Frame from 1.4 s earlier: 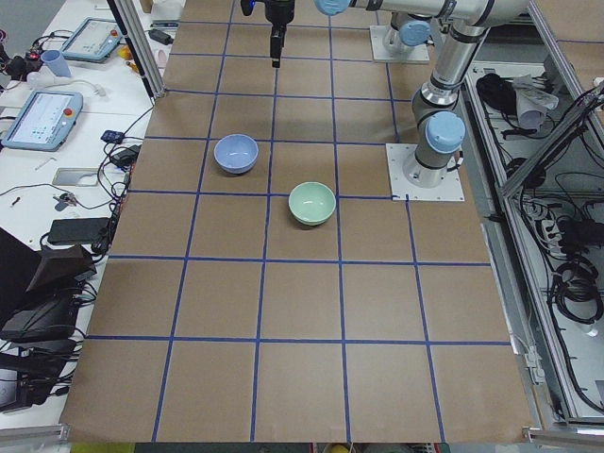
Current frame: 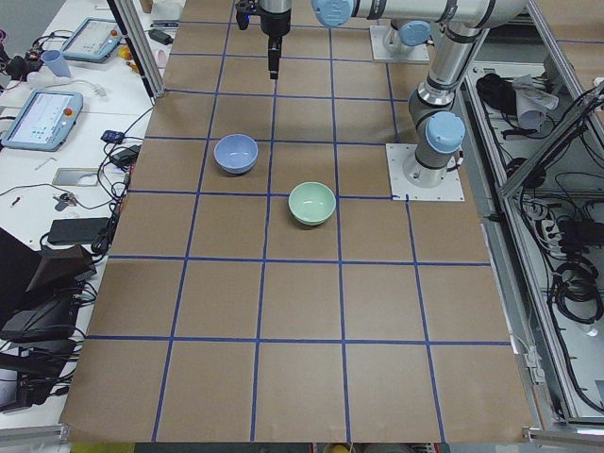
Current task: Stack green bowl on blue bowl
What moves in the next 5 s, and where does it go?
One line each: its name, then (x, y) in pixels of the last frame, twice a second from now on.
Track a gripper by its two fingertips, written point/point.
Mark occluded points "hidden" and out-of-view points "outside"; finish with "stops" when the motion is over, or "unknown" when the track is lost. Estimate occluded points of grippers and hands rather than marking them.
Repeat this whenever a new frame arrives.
robot's left gripper: (274, 80)/(276, 61) (279, 115)/(281, 94) (289, 152)/(292, 128) (298, 189)/(301, 164) (305, 216)/(308, 191) (305, 228)/(308, 203) (310, 234)/(312, 210) (315, 239)/(315, 215) (314, 237)/(314, 215) (310, 229)/(310, 217) (310, 224)/(310, 221)

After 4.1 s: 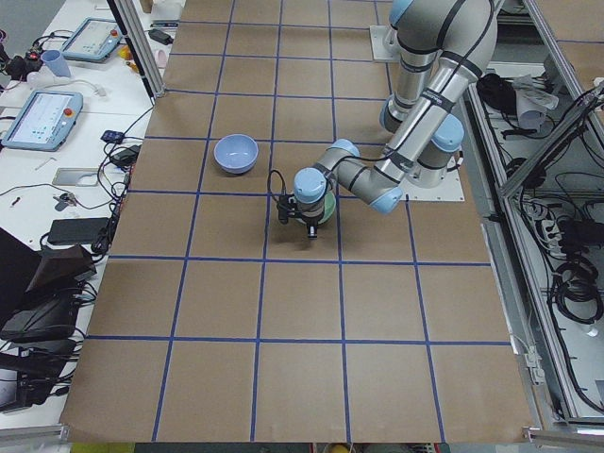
green bowl: (312, 203) (312, 202) (311, 201) (311, 201) (311, 200) (304, 191) (294, 179) (270, 156) (246, 133) (236, 135) (231, 136)
robot's left gripper: (313, 235)/(313, 217) (310, 225)/(310, 220) (310, 224)/(310, 221) (310, 224)/(310, 221) (310, 224)/(310, 221) (307, 218)/(307, 216) (291, 201)/(292, 199) (268, 180)/(268, 178) (244, 158)/(244, 156) (231, 154)/(232, 152) (230, 159)/(230, 157)

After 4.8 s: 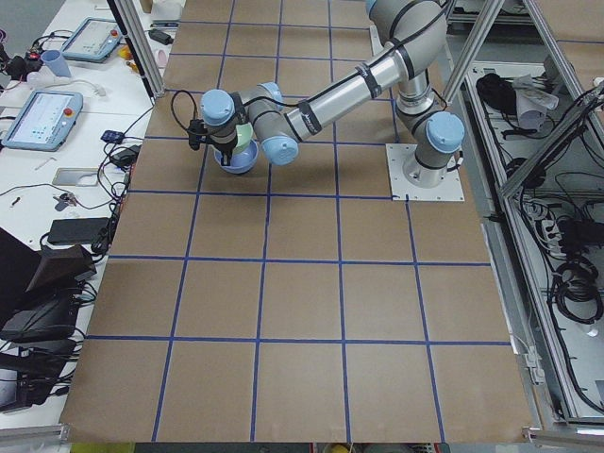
green bowl: (230, 136) (232, 137) (233, 139) (234, 141) (235, 144) (235, 149) stops
robot's left gripper: (230, 158)/(230, 156) (233, 161)/(233, 159) (234, 158)/(234, 156) (236, 162)/(236, 160) (237, 163)/(237, 161) (237, 164)/(237, 160) (234, 159)/(236, 139) (246, 123)/(251, 103) (263, 91)/(267, 71) (275, 75)/(279, 56) (271, 72)/(275, 54)

